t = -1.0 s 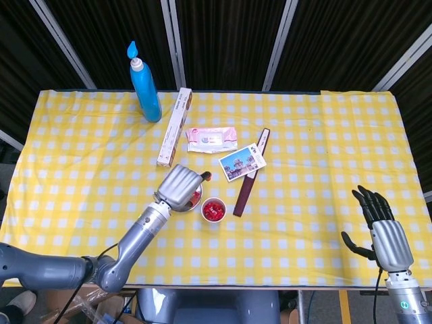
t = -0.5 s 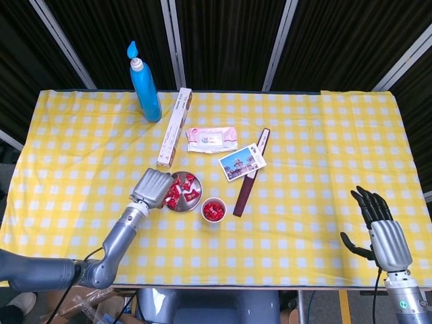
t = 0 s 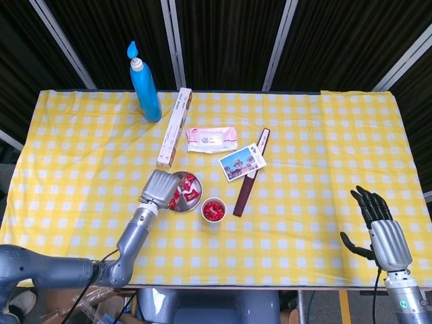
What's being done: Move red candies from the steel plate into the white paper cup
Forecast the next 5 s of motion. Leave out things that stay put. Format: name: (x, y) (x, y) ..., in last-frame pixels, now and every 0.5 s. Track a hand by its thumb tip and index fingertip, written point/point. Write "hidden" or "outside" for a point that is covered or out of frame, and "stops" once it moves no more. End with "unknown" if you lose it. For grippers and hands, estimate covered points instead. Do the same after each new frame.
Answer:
red wrapped candy: (192, 196) (192, 196) (192, 196) (192, 196) (191, 197) (190, 197) (206, 195) (215, 205) (216, 210) stops
left robot hand: (173, 201)/(183, 184) (181, 201)/(187, 187) (184, 201)/(189, 189) (187, 201)/(191, 191) (188, 200)/(191, 193) (187, 199)/(190, 193) (202, 196)/(206, 191) (211, 209)/(217, 201) (210, 206)/(218, 191) (173, 200)/(180, 173) (125, 204)/(128, 167)

